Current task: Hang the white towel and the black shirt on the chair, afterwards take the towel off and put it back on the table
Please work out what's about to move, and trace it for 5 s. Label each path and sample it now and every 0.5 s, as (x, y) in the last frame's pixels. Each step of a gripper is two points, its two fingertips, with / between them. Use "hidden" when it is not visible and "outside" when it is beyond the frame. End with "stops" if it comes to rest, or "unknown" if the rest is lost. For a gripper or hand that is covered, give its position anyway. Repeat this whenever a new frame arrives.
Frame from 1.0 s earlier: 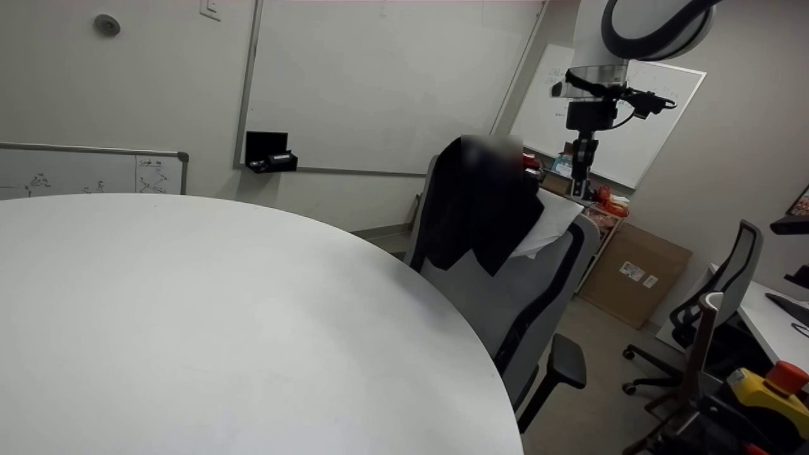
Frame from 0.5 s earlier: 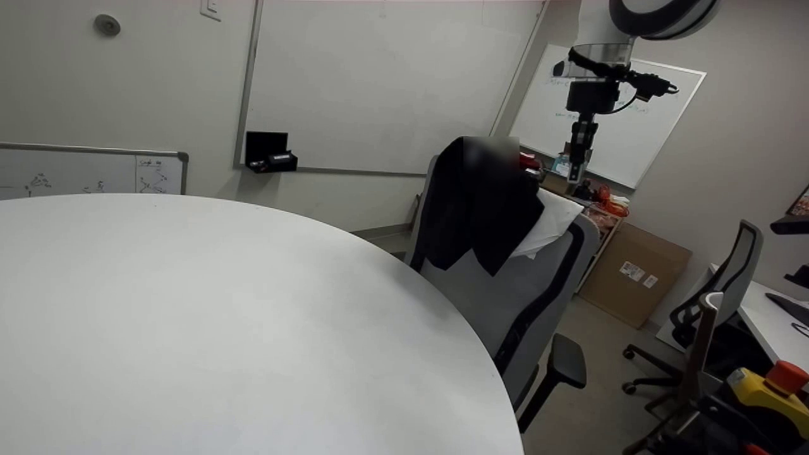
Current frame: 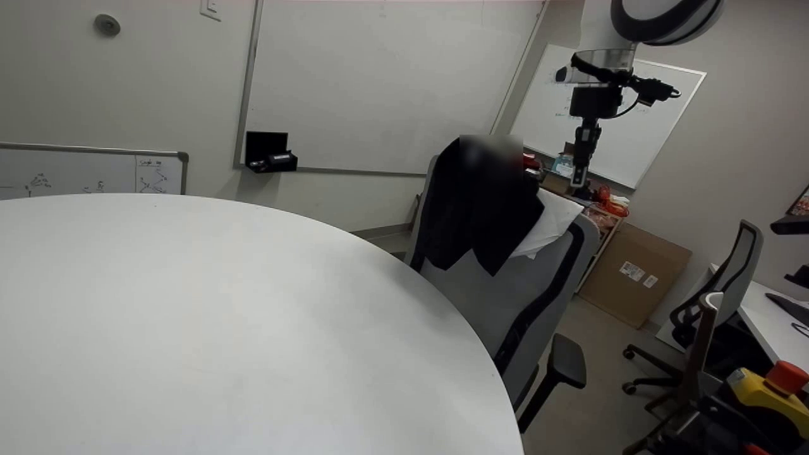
white towel with blue stripes: (541, 221) (541, 221) (541, 221) (541, 221) (541, 221) (541, 221) (541, 221) (541, 221) (545, 215) (558, 200) (572, 182)
black shirt: (479, 203) (479, 203) (479, 203) (479, 203) (479, 203) (479, 203) (479, 203) (479, 203) (480, 204) (485, 201) (493, 190)
gripper: (580, 178)/(576, 186) (578, 187)/(576, 196) (574, 200)/(573, 207) (572, 208)/(572, 208) (573, 206)/(572, 210) (575, 199)/(573, 210) (574, 207)/(573, 213) (574, 207)/(574, 207) (574, 198)/(574, 198) (579, 158)/(579, 158) (587, 129)/(586, 129)

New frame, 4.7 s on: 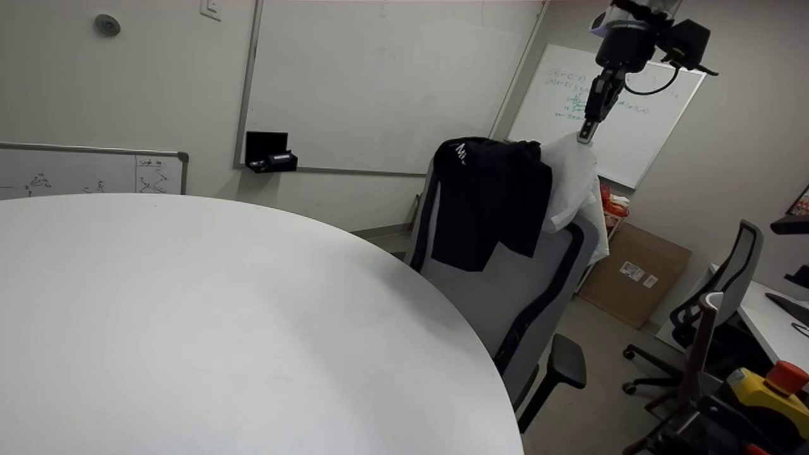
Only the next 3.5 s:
white towel with blue stripes: (566, 191) (577, 174) (588, 156) (559, 121) (548, 103) (522, 105) (488, 112) (389, 319)
black shirt: (489, 198) (496, 183) (502, 168) (472, 202) (468, 228) (469, 234) stops
gripper: (583, 143)/(582, 143) (590, 115)/(589, 114) (580, 85)/(580, 84) (579, 56)/(579, 54) (581, 37)/(581, 36) (564, 7)/(563, 5) (537, 8)/(536, 6) (525, 83)/(522, 72)

